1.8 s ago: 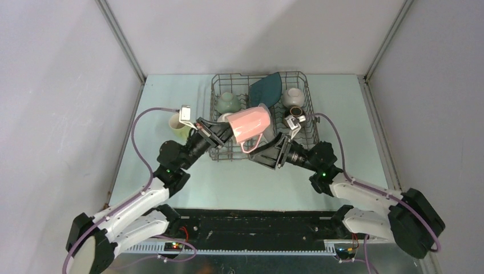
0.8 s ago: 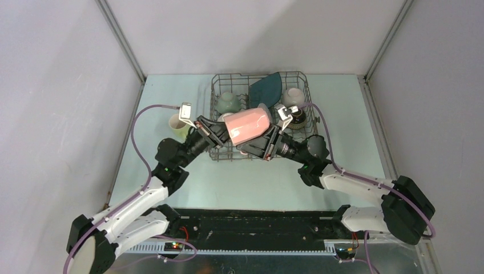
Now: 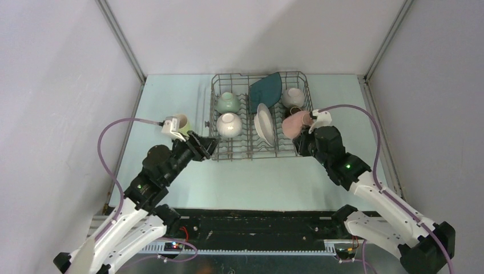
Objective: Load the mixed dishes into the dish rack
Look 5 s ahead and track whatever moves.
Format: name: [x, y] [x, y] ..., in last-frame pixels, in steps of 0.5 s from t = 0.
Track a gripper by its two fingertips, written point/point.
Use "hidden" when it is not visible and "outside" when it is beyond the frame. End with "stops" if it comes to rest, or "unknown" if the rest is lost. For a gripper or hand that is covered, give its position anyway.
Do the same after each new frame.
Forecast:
pink mug: [297, 124] [296, 124] [295, 124] [294, 128] [293, 130] [293, 132] [293, 133] [293, 134] [293, 134] [295, 135] [298, 135]
robot's left gripper: [210, 137]/[219, 137] [204, 140]/[215, 140] [207, 144]/[218, 143] [208, 144]/[219, 143] [209, 144]/[220, 144] [205, 144]/[218, 142] [189, 140]/[204, 132] [177, 139]/[191, 128] stops
robot's right gripper: [294, 140]/[297, 139] [305, 137]/[307, 137] [297, 137]/[300, 136] [295, 141]/[297, 141] [294, 143]/[300, 142] [288, 137]/[307, 133] [287, 126]/[307, 122] [286, 122]/[307, 120] [285, 124]/[302, 123] [286, 126]/[304, 124] [292, 127]/[311, 127]

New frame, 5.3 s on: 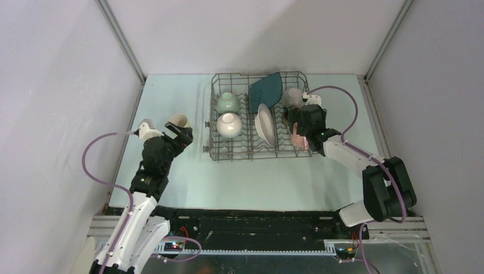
yellow-green mug: [180, 126] [180, 126] [180, 126] [181, 129] [197, 123] [220, 113] [239, 117] [246, 122] [245, 124] [238, 126] [227, 130]
robot's left gripper: [175, 141]/[189, 128] [165, 145]/[178, 129] [164, 132]/[176, 118] [172, 134]/[176, 129] [176, 128]/[176, 128] [216, 117]/[216, 117] [231, 116]/[231, 116] [239, 120]/[239, 120] [239, 122]/[240, 120] [190, 123]/[202, 116] [176, 137]/[192, 130]
robot's right gripper: [291, 125]/[313, 125] [288, 118]/[311, 117] [289, 121]/[312, 120] [291, 121]/[315, 120] [281, 127]/[302, 120] [262, 130]/[276, 118] [255, 135]/[265, 120] [247, 135]/[255, 118] [246, 132]/[252, 120] [243, 127]/[254, 119] [228, 132]/[236, 118]

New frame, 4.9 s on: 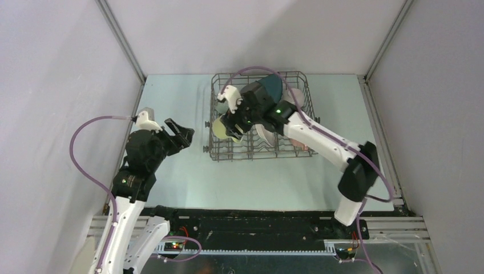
yellow-green mug: [226, 129] [230, 137] [233, 142] stops
robot's left gripper: [177, 136]/[192, 130] [170, 141]/[188, 136] [169, 142]/[187, 137] [168, 141]/[187, 136] [168, 141]/[187, 136] [168, 141]/[187, 135] [168, 140]/[187, 135] [166, 139]/[187, 134] [174, 138]/[193, 131] [154, 149]/[173, 139] [146, 141]/[165, 130]
robot's right gripper: [229, 132]/[237, 117] [233, 141]/[237, 125] [232, 146]/[235, 131] [233, 146]/[234, 131] [235, 148]/[237, 133] [234, 152]/[236, 132] [232, 142]/[237, 122] [267, 114]/[285, 101] [332, 113]/[355, 120] [337, 131]/[358, 139] [326, 130]/[347, 134]

